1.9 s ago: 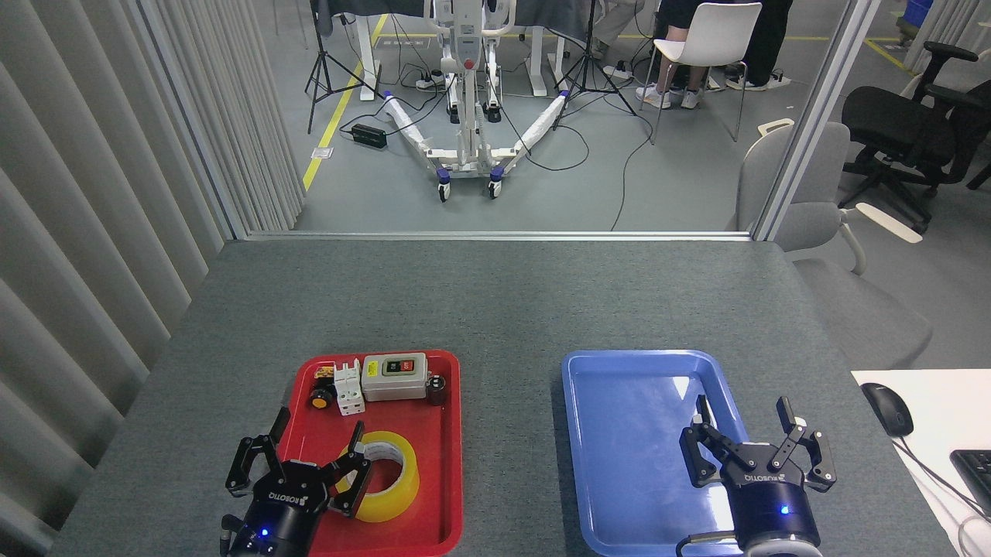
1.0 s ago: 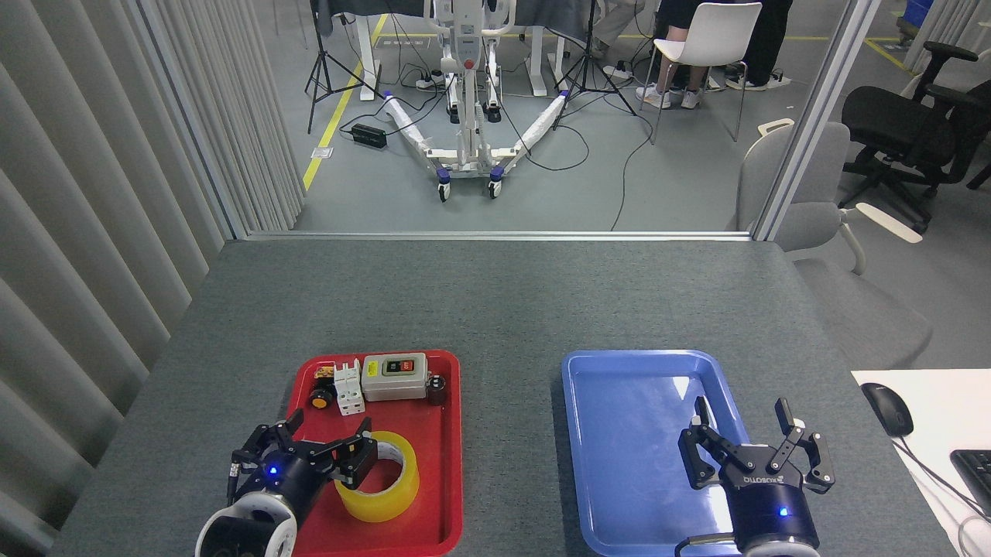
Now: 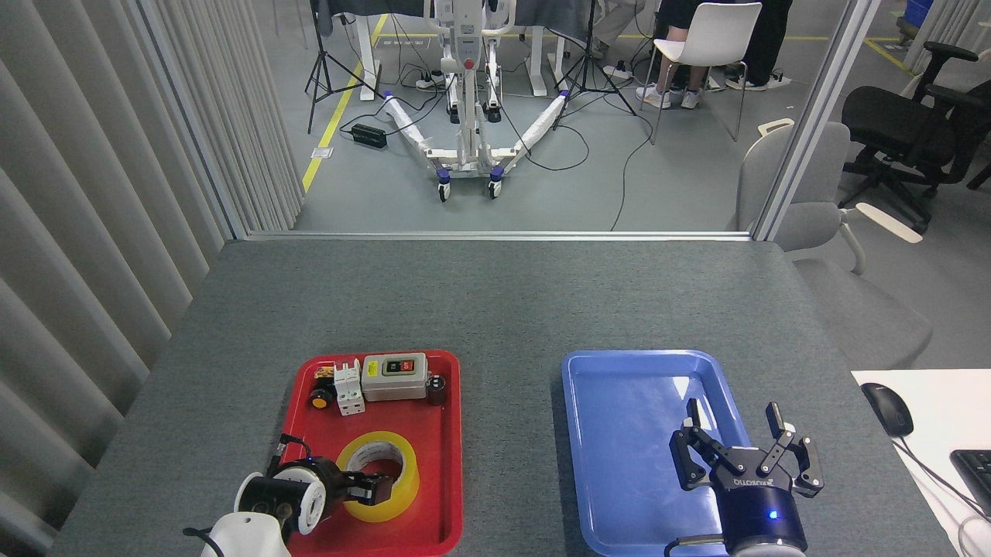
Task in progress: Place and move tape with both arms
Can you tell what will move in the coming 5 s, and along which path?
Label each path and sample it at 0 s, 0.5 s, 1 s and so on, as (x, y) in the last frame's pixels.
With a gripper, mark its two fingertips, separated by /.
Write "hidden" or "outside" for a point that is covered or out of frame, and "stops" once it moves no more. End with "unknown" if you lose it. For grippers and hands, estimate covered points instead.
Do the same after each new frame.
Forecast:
yellow tape roll: (378, 475) (383, 469) (409, 443) (442, 435) (483, 455) (504, 472) (504, 472) (503, 471) (502, 470) (500, 470) (492, 476)
robot's left gripper: (319, 467)/(378, 474) (336, 468)/(364, 470) (362, 456)/(362, 456) (451, 420)/(451, 420) (509, 476)/(509, 476) (521, 482)/(521, 482) (521, 481)/(521, 481) (520, 481)/(520, 481) (518, 481)/(518, 481) (517, 481)/(517, 481) (503, 496)/(507, 464)
robot's right gripper: (768, 405)/(694, 402) (769, 403)/(694, 401) (767, 401)/(693, 399) (763, 408)/(690, 407) (717, 388)/(659, 416) (695, 375)/(643, 406) (680, 379)/(637, 410) (619, 394)/(597, 463) (544, 389)/(522, 459) (493, 401)/(480, 435) (477, 415)/(469, 437)

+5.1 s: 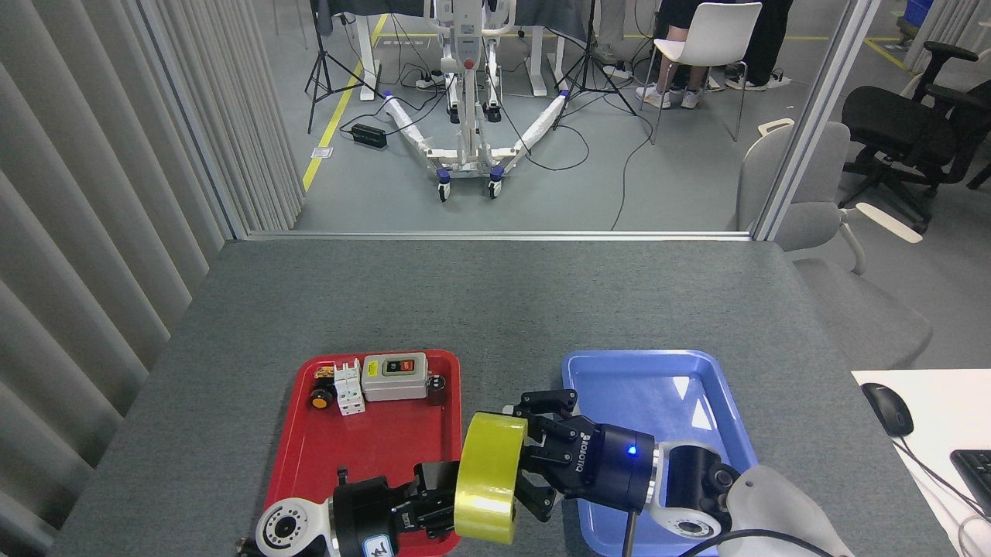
yellow tape roll: (491, 477) (483, 472) (524, 438) (642, 384) (682, 389) (698, 423) (693, 420) (664, 426) (657, 434) (654, 441) (655, 442)
robot's left gripper: (502, 498)/(505, 463) (500, 501)/(504, 464) (494, 487)/(495, 452) (433, 407)/(443, 392) (366, 390)/(410, 401) (346, 423)/(400, 441) (266, 408)/(333, 415) (298, 439)/(369, 452) (305, 438)/(375, 453) (298, 438)/(369, 453) (295, 449)/(365, 464)
robot's right gripper: (476, 416)/(468, 438) (475, 412)/(467, 435) (516, 371)/(506, 393) (655, 318)/(641, 332) (705, 372)/(686, 373) (739, 420)/(716, 416) (727, 419)/(703, 413) (696, 424)/(671, 418) (697, 427)/(670, 421) (698, 431)/(669, 425) (705, 418)/(665, 410)

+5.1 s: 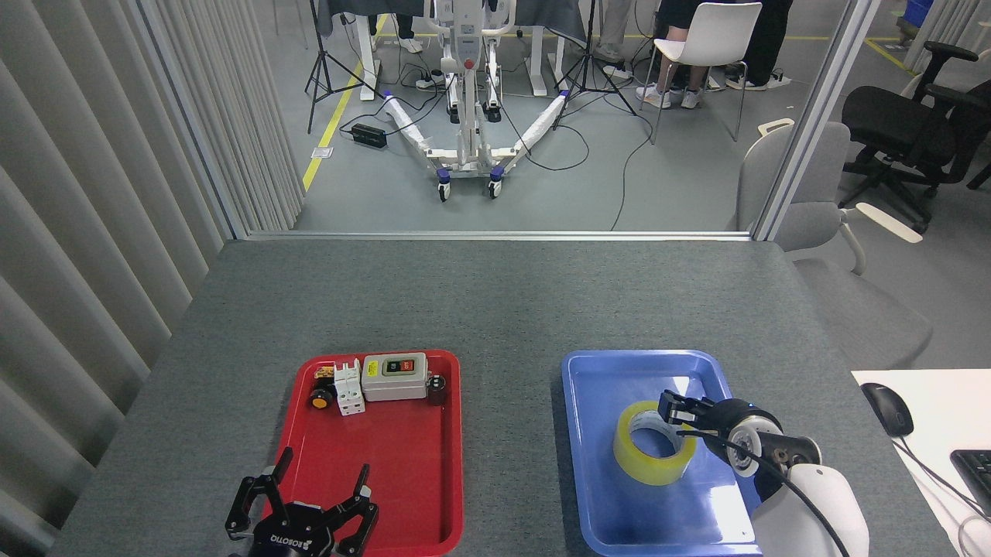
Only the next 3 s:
robot's left gripper: (292, 446)/(363, 461) (292, 431)/(363, 445) (295, 414)/(365, 429) (306, 368)/(376, 384) (300, 384)/(367, 396) (276, 408)/(344, 417) (269, 414)/(338, 422)
robot's right gripper: (716, 406)/(661, 397) (779, 300)/(712, 300) (818, 372)/(747, 380) (838, 418)/(765, 422) (833, 430)/(761, 431) stops

